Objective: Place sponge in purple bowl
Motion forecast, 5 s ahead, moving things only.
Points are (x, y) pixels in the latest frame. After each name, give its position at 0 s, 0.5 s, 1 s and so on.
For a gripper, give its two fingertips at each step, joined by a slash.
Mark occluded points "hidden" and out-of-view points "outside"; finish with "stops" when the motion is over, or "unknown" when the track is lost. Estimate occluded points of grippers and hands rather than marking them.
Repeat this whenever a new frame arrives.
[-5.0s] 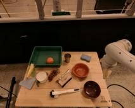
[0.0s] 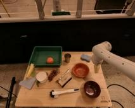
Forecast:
robot's right gripper: (96, 73)/(91, 61) (96, 72)/(91, 60) (96, 71)/(91, 59) (96, 69)/(91, 58) (96, 68)/(90, 57) (96, 67)/(90, 56) (95, 67)/(90, 56) (94, 66)/(90, 55) (92, 64)/(90, 54) (89, 63)/(89, 53) (88, 63)/(90, 54)

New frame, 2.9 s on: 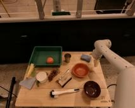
robot's right gripper: (95, 67)/(90, 56) (95, 66)/(91, 55) (92, 64)/(90, 54) (89, 63)/(89, 54) (88, 63)/(90, 54) (87, 63)/(90, 54) (86, 63)/(88, 54) (84, 64)/(86, 57) (85, 61)/(85, 59) (88, 56)/(88, 56) (90, 53)/(90, 52)

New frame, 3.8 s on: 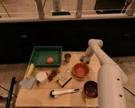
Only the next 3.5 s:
blue sponge: (85, 60) (86, 59) (87, 59) (88, 59) (89, 59) (90, 59) (91, 59) (92, 58)
robot's right gripper: (84, 62)/(85, 58) (87, 58)/(87, 58) (89, 54)/(89, 54) (92, 53)/(91, 52) (92, 55)/(92, 54) (92, 56)/(92, 55) (92, 58)/(91, 57) (92, 60)/(91, 59)

